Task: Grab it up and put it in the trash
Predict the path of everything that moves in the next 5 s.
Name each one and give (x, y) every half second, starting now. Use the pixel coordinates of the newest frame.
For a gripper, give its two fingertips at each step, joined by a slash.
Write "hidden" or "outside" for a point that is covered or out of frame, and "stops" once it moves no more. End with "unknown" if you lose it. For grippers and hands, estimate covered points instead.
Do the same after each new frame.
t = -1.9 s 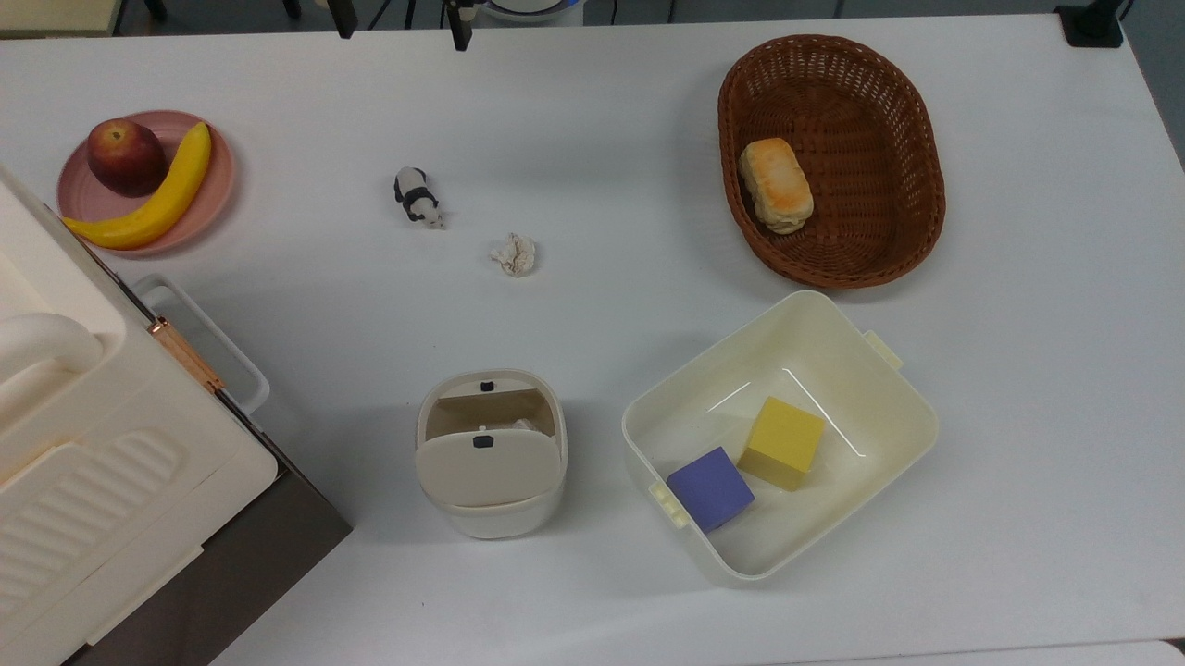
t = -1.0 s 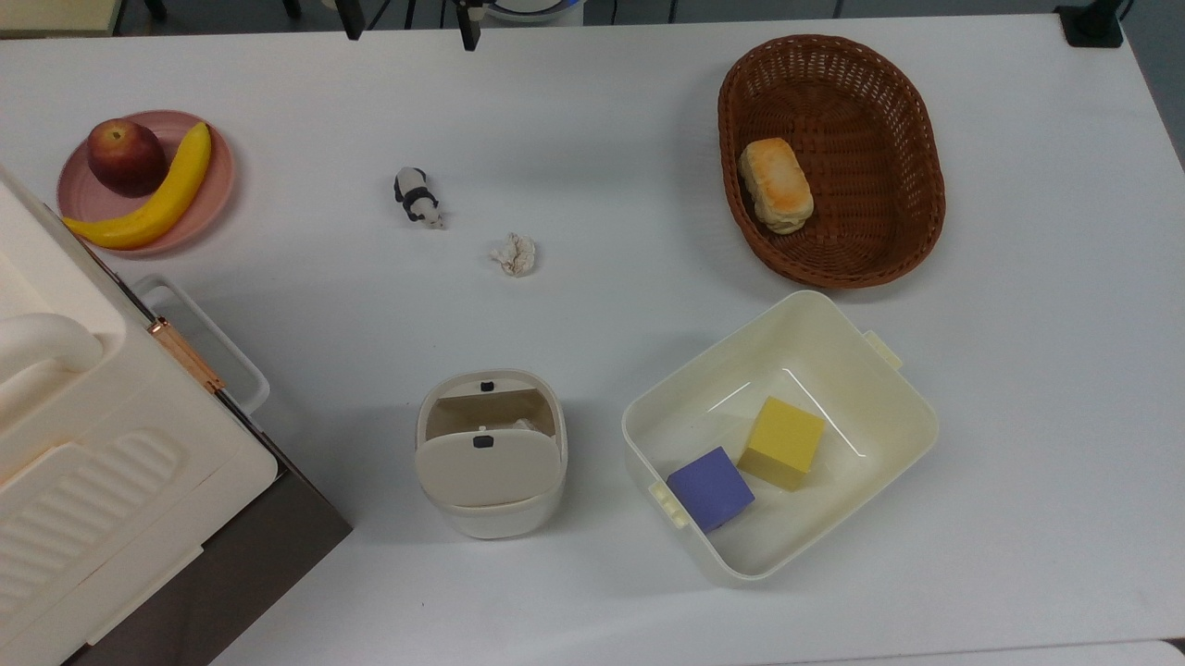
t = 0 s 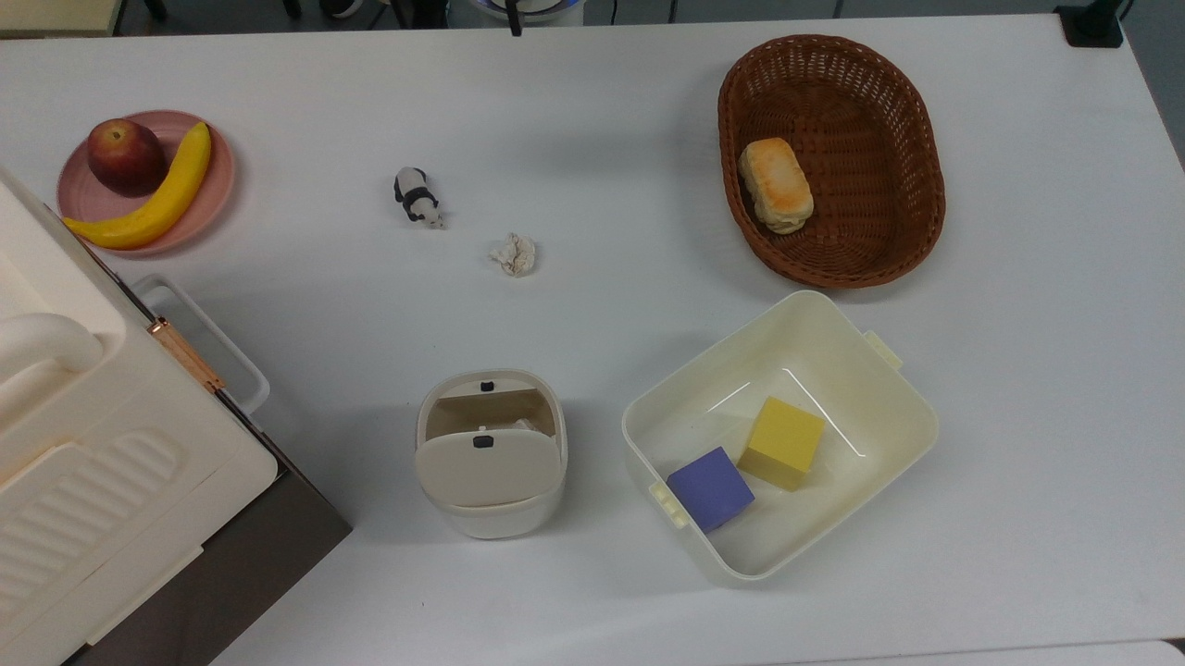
crumpled white paper: (513, 255) (513, 255) (513, 255) (513, 255) (513, 255) (513, 255) (513, 255) (513, 256) (510, 263) (497, 281) (464, 320)
gripper: (412, 26)/(512, 31) (486, 123)/(580, 123) (491, 152)/(578, 155) (485, 191)/(566, 195) (487, 216)/(565, 219) (486, 233)/(561, 237) (483, 245)/(558, 248) (492, 260)/(536, 262) (506, 264)/(522, 265) (492, 286)/(508, 287) (467, 310)/(485, 311)

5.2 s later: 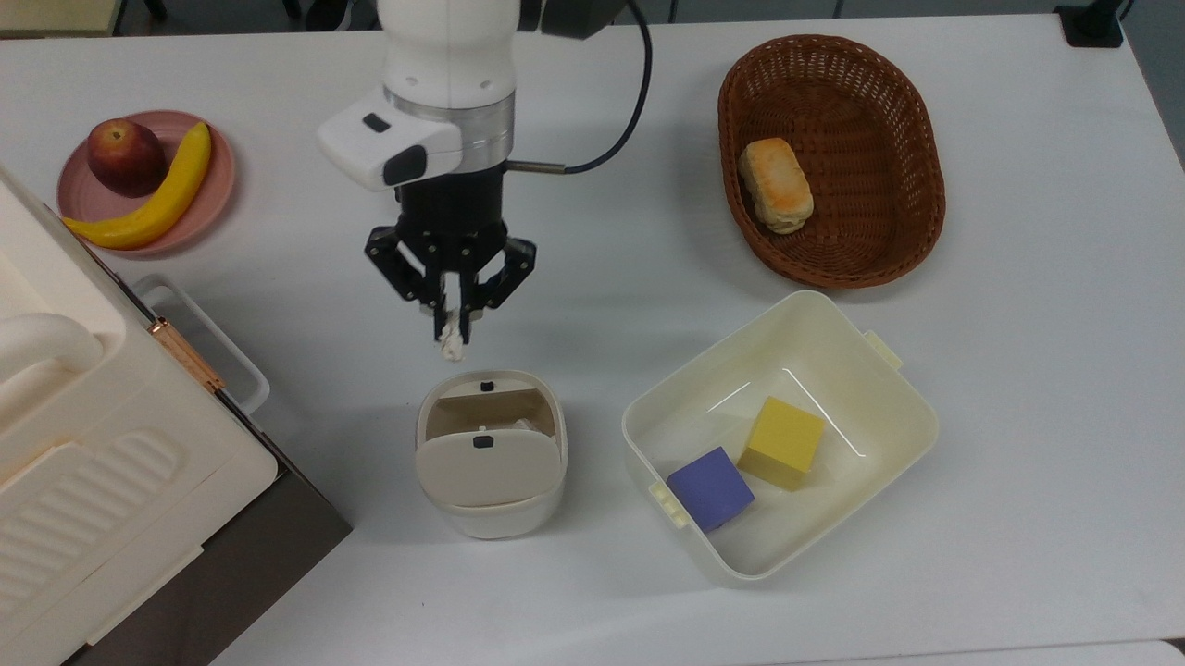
crumpled white paper: (452, 335) (438, 384) (459, 401) (476, 404) hidden hidden hidden hidden hidden hidden hidden
gripper: (449, 330)/(468, 331) (427, 386)/(446, 388) (450, 398)/(469, 400) (475, 406)/(495, 407) (439, 401)/(518, 405) (426, 389)/(526, 394) (394, 238)/(502, 252) (389, 97)/(497, 113) (371, 28)/(476, 32) (370, 23)/(475, 21) (370, 24)/(475, 21)

